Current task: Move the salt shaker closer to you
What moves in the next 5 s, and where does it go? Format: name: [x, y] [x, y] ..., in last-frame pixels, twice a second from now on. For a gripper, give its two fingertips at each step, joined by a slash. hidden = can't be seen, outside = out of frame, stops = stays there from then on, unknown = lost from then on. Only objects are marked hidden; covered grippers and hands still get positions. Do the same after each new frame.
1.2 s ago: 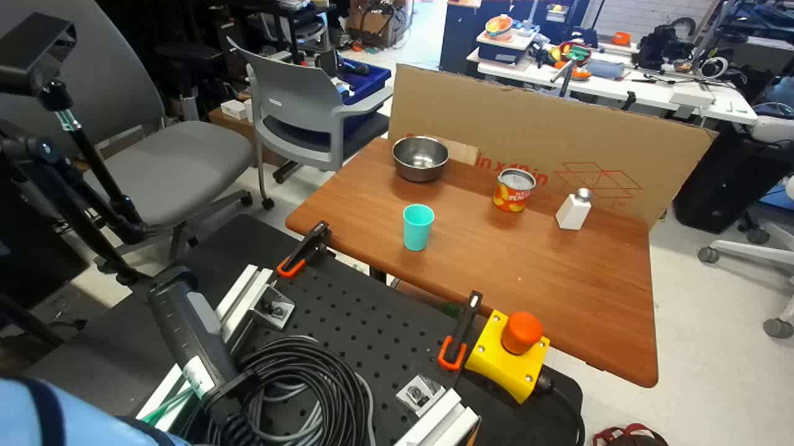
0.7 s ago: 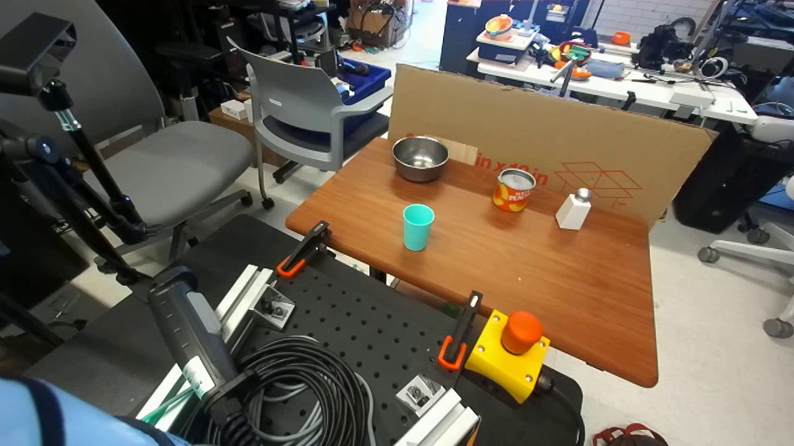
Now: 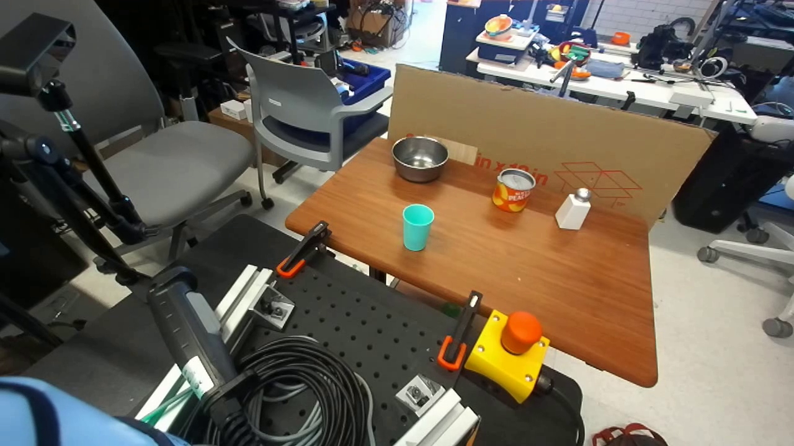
white salt shaker with metal cap: [573, 211] [573, 211] [573, 211] [573, 211] [573, 211] [573, 211] [573, 211] [573, 211] [572, 203] stops
gripper: outside outside [608, 58]/[542, 53] [610, 107]/[553, 92] [611, 156]/[557, 135] [600, 182]/[558, 156] [598, 207]/[562, 178] [592, 215]/[562, 189] [582, 211]/[571, 200] [588, 183]/[573, 174] [588, 203]/[569, 194]

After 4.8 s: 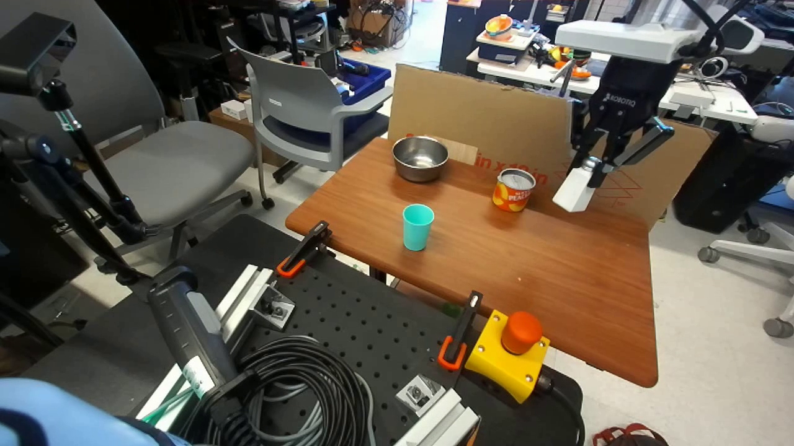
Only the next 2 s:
white salt shaker with metal cap: [577, 187] [566, 213] [544, 226] [531, 239] [528, 259]
gripper: [592, 188]/[574, 179] [581, 214]/[562, 205] [558, 225]/[541, 216] [543, 240]/[526, 230] [542, 257]/[523, 247]

